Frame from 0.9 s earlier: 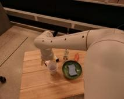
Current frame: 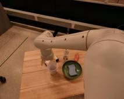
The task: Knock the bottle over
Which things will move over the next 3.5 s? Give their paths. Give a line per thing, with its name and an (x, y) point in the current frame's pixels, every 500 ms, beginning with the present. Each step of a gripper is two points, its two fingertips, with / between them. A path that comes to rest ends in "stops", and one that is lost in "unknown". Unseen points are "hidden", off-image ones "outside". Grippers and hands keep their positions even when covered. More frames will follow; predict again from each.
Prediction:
robot's right gripper: (43, 65)/(55, 64) (43, 65)/(55, 64) (43, 65)/(55, 64) (50, 62)/(54, 62) (58, 57)/(59, 57) (62, 58)/(63, 58) (65, 59)/(66, 59) (65, 59)/(65, 59)

